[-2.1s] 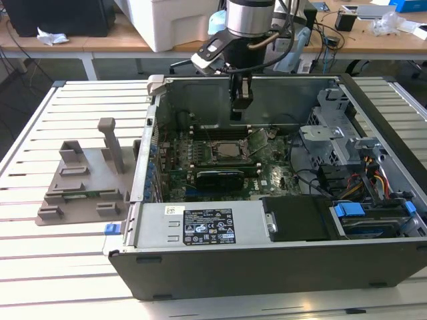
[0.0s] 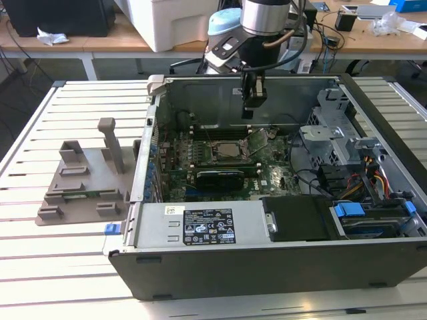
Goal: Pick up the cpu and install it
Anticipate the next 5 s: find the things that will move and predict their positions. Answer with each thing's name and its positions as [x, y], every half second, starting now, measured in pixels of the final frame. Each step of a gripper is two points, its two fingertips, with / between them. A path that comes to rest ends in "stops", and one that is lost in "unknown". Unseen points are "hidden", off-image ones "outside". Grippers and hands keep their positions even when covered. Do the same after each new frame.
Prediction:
metal CPU socket cover plate: [257, 142] [257, 142] [257, 142] [257, 142] [257, 142] [257, 142] [257, 142] [254, 141] [248, 139] stops
gripper: [246, 117]/[246, 117] [255, 117]/[255, 116] [262, 117]/[262, 117] [264, 119]/[264, 119] [268, 125]/[268, 124] [273, 128]/[273, 128] [272, 134]/[272, 134] [266, 136]/[266, 135] [262, 136]/[262, 136] [258, 136]/[258, 136] [256, 136]/[256, 136]

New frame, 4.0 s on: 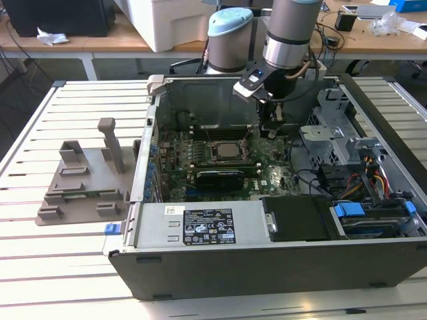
metal CPU socket cover plate: [248, 139] [247, 138] [246, 138] [245, 138] [244, 138] [238, 142] [228, 150] stops
gripper: [262, 136]/[262, 136] [258, 136]/[258, 136] [256, 136]/[256, 136] [253, 136]/[253, 136] [251, 136]/[251, 136] [249, 136]/[249, 136] [247, 136]/[247, 136] [244, 137]/[244, 136] [242, 137]/[242, 137] [238, 140]/[238, 140] [231, 143]/[231, 143]

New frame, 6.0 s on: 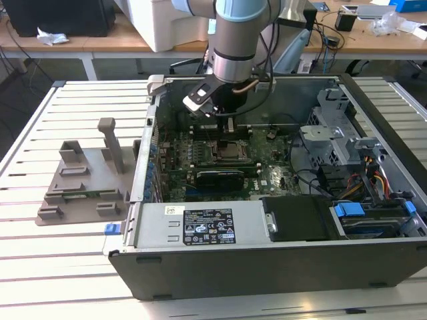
gripper: [222, 145]/[222, 145] [219, 147]/[219, 147] [218, 147]/[218, 147] [219, 147]/[219, 147] [222, 144]/[222, 144] [235, 144]/[235, 144] [247, 144]/[247, 144] [249, 140]/[249, 140] [251, 130]/[251, 130] [243, 127]/[243, 127] [240, 124]/[240, 124]

